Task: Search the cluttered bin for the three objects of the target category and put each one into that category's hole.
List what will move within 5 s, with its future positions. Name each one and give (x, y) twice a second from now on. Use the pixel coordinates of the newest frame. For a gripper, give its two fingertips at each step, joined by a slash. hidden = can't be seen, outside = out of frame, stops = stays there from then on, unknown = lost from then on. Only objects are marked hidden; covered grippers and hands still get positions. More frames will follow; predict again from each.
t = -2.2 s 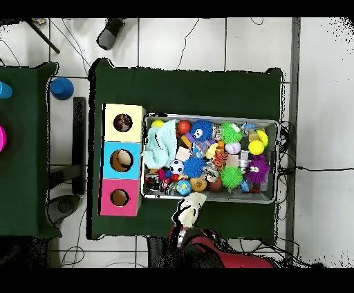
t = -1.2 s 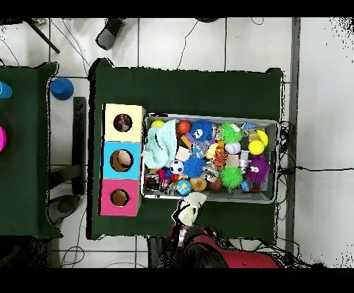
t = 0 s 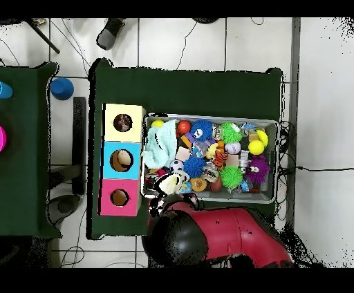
cream cloth: (171, 186) (168, 173) (168, 169) (186, 174) (210, 180) (223, 180) (231, 182) (242, 188) (245, 191) stops
gripper: (174, 193)/(174, 193) (171, 178)/(171, 178) (172, 173)/(172, 173) (191, 173)/(191, 173) (220, 180)/(220, 180) (234, 181)/(234, 181) (243, 183)/(243, 183) (254, 190)/(254, 190) (257, 194)/(257, 194) (254, 194)/(254, 194) (252, 196)/(252, 196)

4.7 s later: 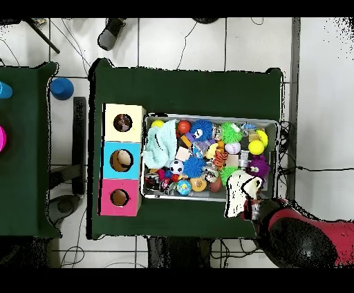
gripper: (253, 195)/(253, 195) (252, 197)/(252, 197) (251, 199)/(251, 199) (243, 200)/(255, 199) (241, 199)/(252, 198) (235, 193)/(247, 191) (197, 185)/(210, 180) (176, 176)/(188, 171) (169, 175)/(181, 170) (168, 168)/(181, 165) (171, 168)/(184, 165)

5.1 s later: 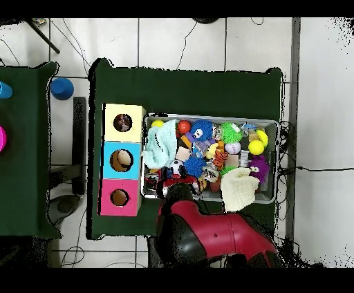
gripper: (171, 168)/(184, 166) (166, 173)/(178, 171) (158, 176)/(170, 175) (157, 179)/(168, 178) (152, 182)/(163, 181) (150, 185)/(161, 184) (149, 184)/(160, 183) (153, 178)/(164, 177) (157, 170)/(168, 170) (154, 170)/(165, 170) (148, 175)/(160, 176)

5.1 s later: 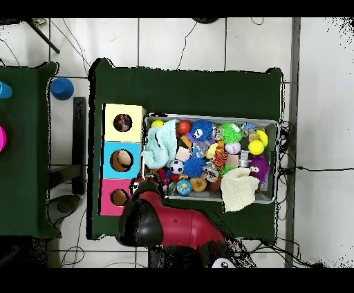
gripper: (145, 174)/(157, 174) (143, 168)/(155, 168) (145, 159)/(157, 160) (146, 151)/(158, 152) (149, 149)/(160, 150) (151, 155)/(162, 156) (152, 157)/(163, 158) (155, 156)/(165, 157) (155, 160)/(166, 161) (153, 159)/(163, 159) (158, 158)/(158, 158)

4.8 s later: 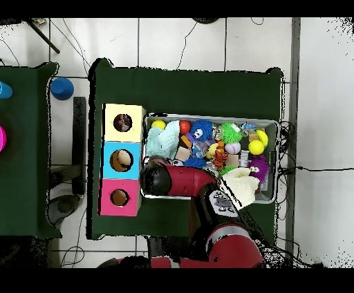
light blue cloth: (163, 146) (163, 146) (166, 146) (174, 150) (187, 155) (196, 159) (205, 163) (218, 165) (224, 169) (228, 173) (230, 177)
gripper: (156, 158)/(161, 158) (158, 158)/(158, 158) (165, 160)/(165, 160) (188, 167)/(188, 167) (203, 173)/(203, 173) (213, 176)/(213, 176) (221, 178)/(221, 178) (234, 181)/(234, 181) (243, 183)/(243, 183) (246, 195)/(246, 195) (245, 198)/(245, 198)

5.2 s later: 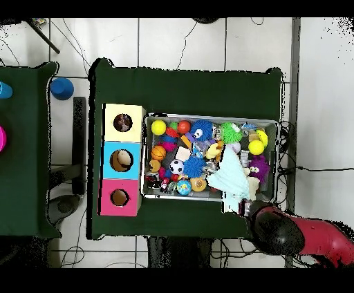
light blue cloth: (230, 178) (237, 184) (239, 186) (238, 184) (235, 180) (234, 178) stops
gripper: (248, 199)/(248, 199) (258, 203)/(258, 203) (258, 203)/(258, 203) (256, 200)/(256, 200) (246, 198)/(257, 198) (244, 197)/(255, 197) (234, 190)/(245, 188) (215, 183)/(227, 180) (209, 177)/(221, 174) (213, 165)/(225, 163) (219, 153)/(231, 151)

